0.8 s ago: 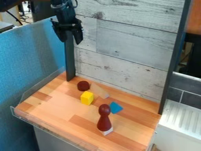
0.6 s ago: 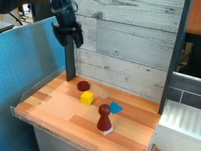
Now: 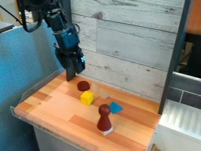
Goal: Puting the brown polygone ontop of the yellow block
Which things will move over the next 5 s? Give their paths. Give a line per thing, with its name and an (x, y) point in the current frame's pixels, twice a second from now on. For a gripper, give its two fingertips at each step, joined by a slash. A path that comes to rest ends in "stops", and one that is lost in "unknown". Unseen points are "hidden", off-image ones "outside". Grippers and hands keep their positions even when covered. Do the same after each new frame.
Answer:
brown wooden pawn: (104, 119) (104, 119) (104, 119) (104, 119) (104, 119) (105, 119) (110, 118) (104, 101) (101, 85) (95, 80) (89, 80)
black robot gripper: (65, 69)/(78, 74) (72, 83)/(85, 92) (79, 93)/(90, 105) (84, 99)/(95, 112) (90, 103)/(102, 117) (96, 107)/(107, 118) (104, 107)/(113, 115) (97, 92)/(106, 97) (92, 77)/(102, 81) (87, 73)/(96, 76) (82, 73)/(91, 77)

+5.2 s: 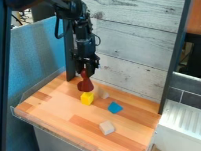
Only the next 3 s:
brown wooden pawn: (87, 81) (85, 83) (84, 86) (86, 85) stops
black robot gripper: (80, 74)/(89, 77) (79, 76)/(88, 80) (78, 79)/(88, 82) (79, 77)/(88, 80) (79, 78)/(88, 82) (78, 78)/(89, 82) (78, 78)/(92, 83)

